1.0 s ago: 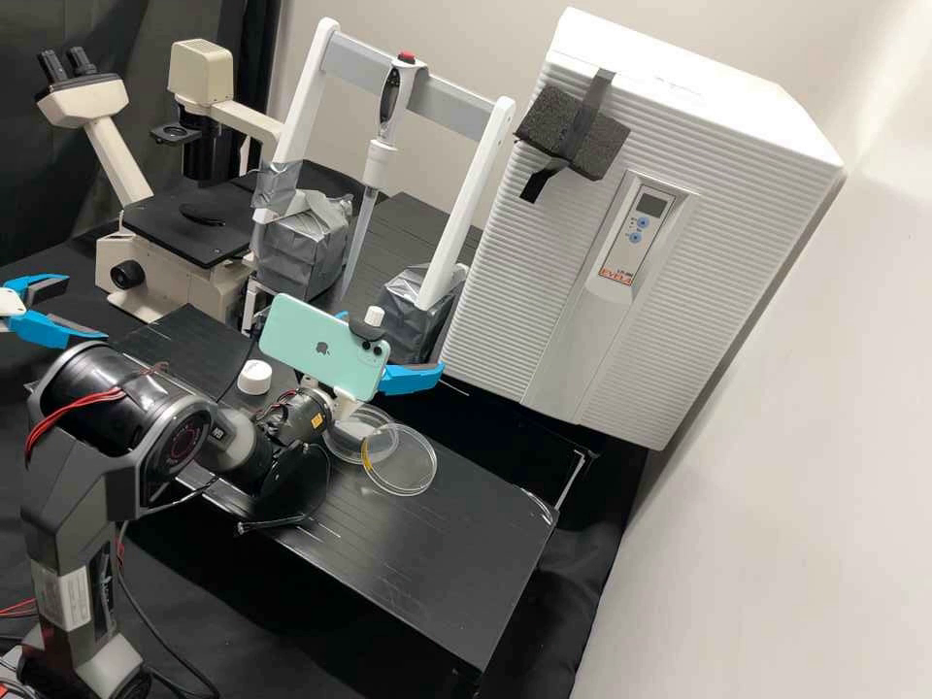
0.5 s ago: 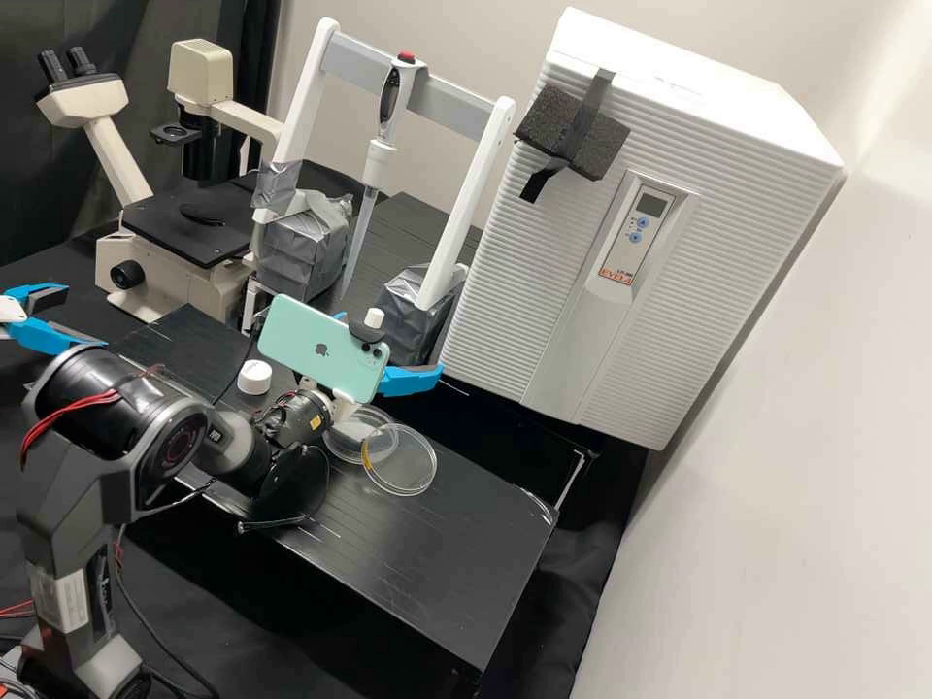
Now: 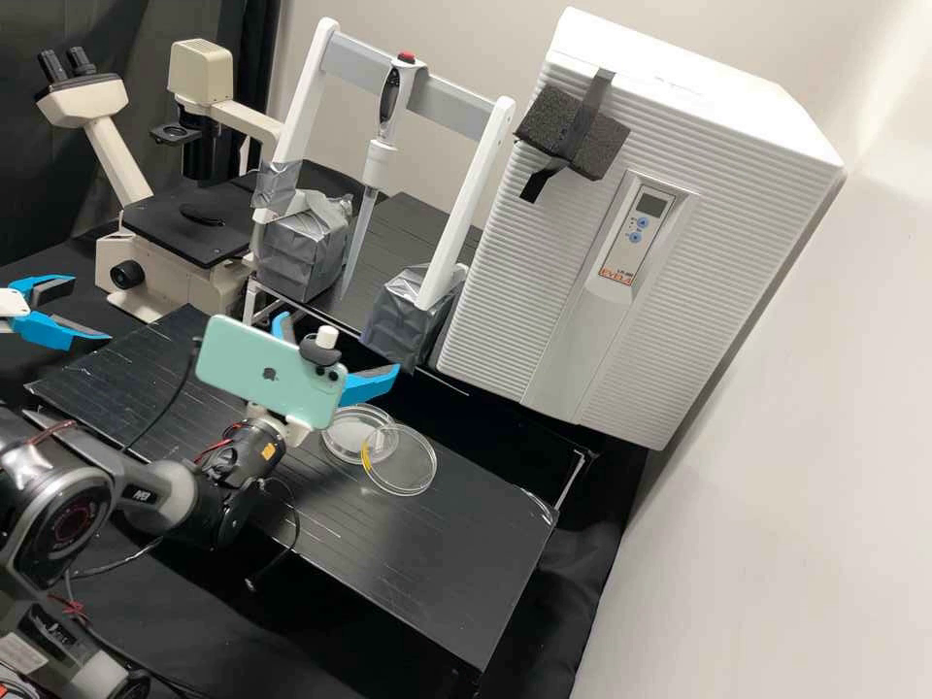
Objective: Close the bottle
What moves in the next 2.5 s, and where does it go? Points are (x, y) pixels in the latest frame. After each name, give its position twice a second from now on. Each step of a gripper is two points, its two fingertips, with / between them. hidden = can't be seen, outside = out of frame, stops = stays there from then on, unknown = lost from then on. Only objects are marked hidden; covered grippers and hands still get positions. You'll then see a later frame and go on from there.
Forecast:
robot's right gripper: (395, 376)/(271, 318) (353, 382)/(224, 335) (351, 391)/(224, 348) (353, 390)/(225, 347) (298, 360)/(263, 349) (302, 361)/(267, 350)

